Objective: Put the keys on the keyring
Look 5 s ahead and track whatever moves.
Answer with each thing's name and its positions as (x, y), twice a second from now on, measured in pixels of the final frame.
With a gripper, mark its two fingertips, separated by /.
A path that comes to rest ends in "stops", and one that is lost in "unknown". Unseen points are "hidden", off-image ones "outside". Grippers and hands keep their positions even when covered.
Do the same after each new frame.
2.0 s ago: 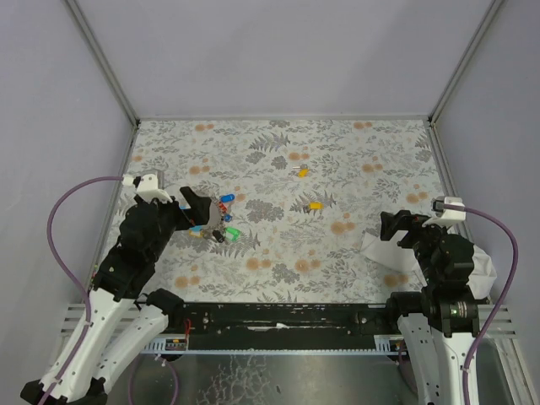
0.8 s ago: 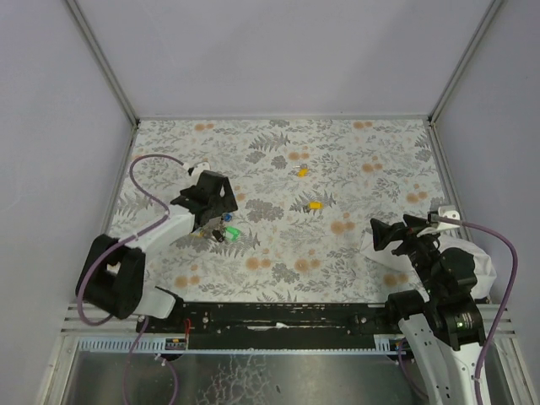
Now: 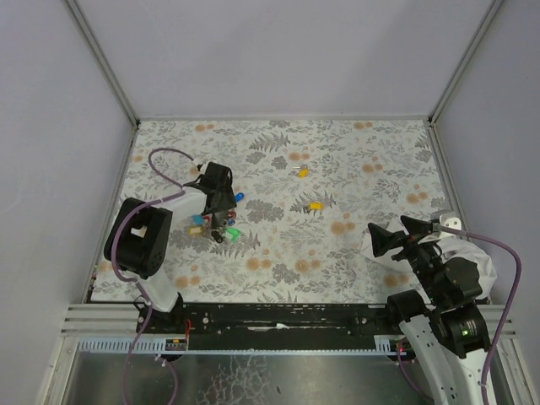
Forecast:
large keyring with colored tagged keys: (216, 219) (253, 245) (251, 241) (249, 240) (250, 243) (255, 248) (254, 250) (252, 252) stops
robot's left gripper: (215, 210)/(231, 205) (254, 241)/(272, 248) (228, 243)/(252, 247) (227, 233)/(251, 232) (241, 230)/(257, 228) (261, 241)/(275, 242) (250, 235)/(265, 233) (248, 237)/(262, 235) stops
robot's right gripper: (370, 222)/(400, 215) (369, 223)/(398, 215) (360, 223)/(388, 215) (325, 227)/(344, 223) (306, 230)/(320, 227) (292, 238)/(301, 236) (278, 252)/(283, 248) (274, 263)/(277, 258) (277, 262)/(280, 257) (275, 259)/(278, 255) (273, 258)/(275, 255)

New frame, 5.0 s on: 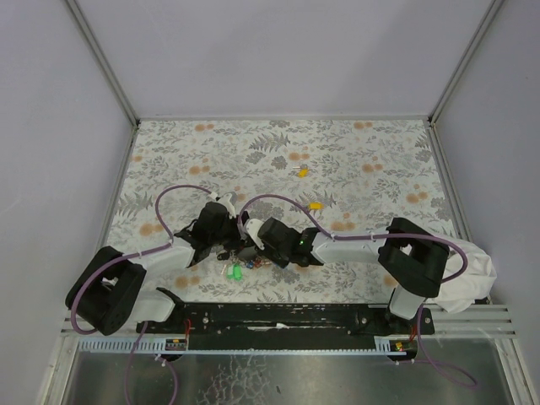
robot's left gripper: (249, 241)/(263, 239) (252, 240)/(264, 239) (259, 234)/(269, 235) (260, 240)/(270, 240) stops
robot's right gripper: (274, 257)/(275, 255) (275, 247)/(275, 247) (278, 239)/(278, 239) (280, 241)/(281, 239) (289, 251)/(292, 248) (289, 248)/(293, 245) (286, 245)/(291, 242) (283, 247)/(286, 245) (278, 245)/(280, 243) (284, 248)/(287, 246) (278, 248)/(281, 246)

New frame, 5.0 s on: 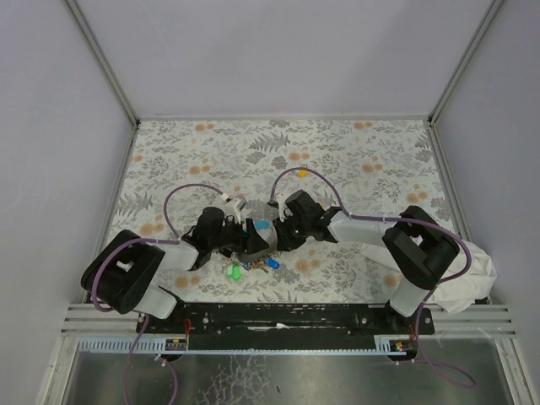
robot's right gripper: (279, 248)/(281, 246) (279, 248)/(282, 246) (282, 251)/(286, 247) (282, 257)/(287, 248) (285, 248)/(288, 245) (283, 247)/(286, 242) (281, 240)/(285, 235) (284, 242)/(289, 237) (282, 241)/(287, 236) (281, 240)/(284, 238) (283, 238)/(283, 238)

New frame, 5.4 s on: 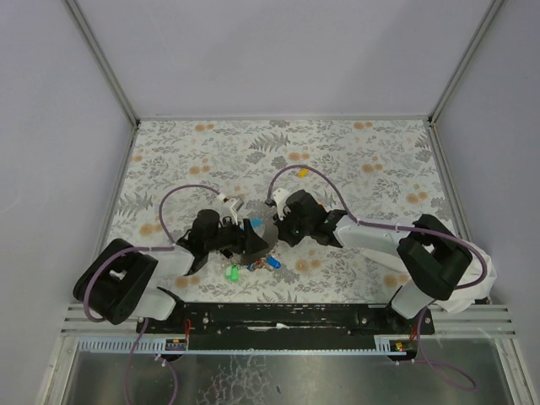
large keyring with colored tagged keys: (254, 248) (258, 243) (265, 247) (268, 249) (270, 249) (271, 250) stops
robot's left gripper: (259, 240)/(268, 243) (255, 221)/(263, 228) (261, 220)/(266, 231) (262, 222)/(266, 237) (266, 227)/(268, 243) (268, 227)/(269, 244) (272, 233)/(272, 242) (270, 231)/(270, 240) (270, 232)/(271, 240) (272, 235)/(272, 238) (273, 237)/(273, 237)
robot's right gripper: (280, 236)/(280, 236) (274, 224)/(274, 224) (274, 230)/(274, 230) (274, 234)/(274, 234) (274, 234)/(274, 234) (272, 236)/(272, 236) (270, 238)/(270, 238) (272, 235)/(272, 235) stops

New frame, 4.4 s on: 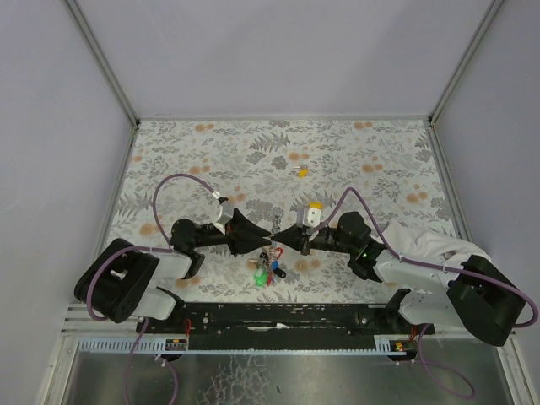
robot's left gripper: (271, 234)/(272, 239) (272, 237)/(272, 237) (275, 232)/(276, 232) (276, 230)/(276, 231) (277, 231)/(277, 231) (276, 232)/(276, 233) (267, 227)/(271, 239) (268, 224)/(271, 236) (271, 229)/(273, 240) (273, 220)/(275, 231) (264, 210)/(269, 219)
robot's right gripper: (272, 236)/(272, 236) (273, 237)/(273, 237) (279, 240)/(281, 232) (279, 237)/(281, 227) (278, 234)/(279, 229) (277, 231)/(277, 231) (279, 225)/(279, 225) (273, 230)/(273, 230) (273, 231)/(273, 231) (274, 236)/(274, 236) (276, 234)/(276, 234)

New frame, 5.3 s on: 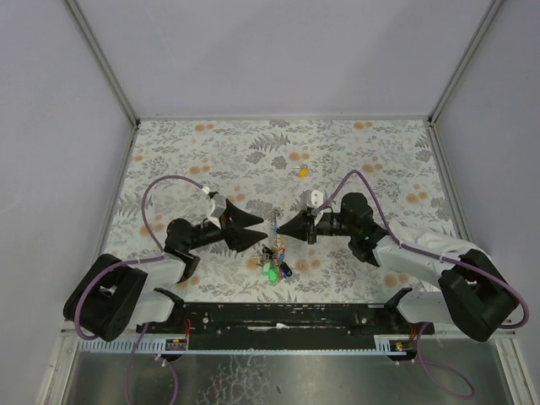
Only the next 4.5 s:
robot's left gripper: (264, 220)/(267, 232) (272, 227)/(273, 239) (274, 227)/(274, 235) (274, 230)/(274, 231) stops
robot's right gripper: (277, 230)/(277, 230) (276, 230)/(276, 230) (275, 231)/(275, 231) (275, 233)/(275, 233) (278, 237)/(279, 226) (283, 239)/(285, 227) (276, 235)/(276, 230) stops

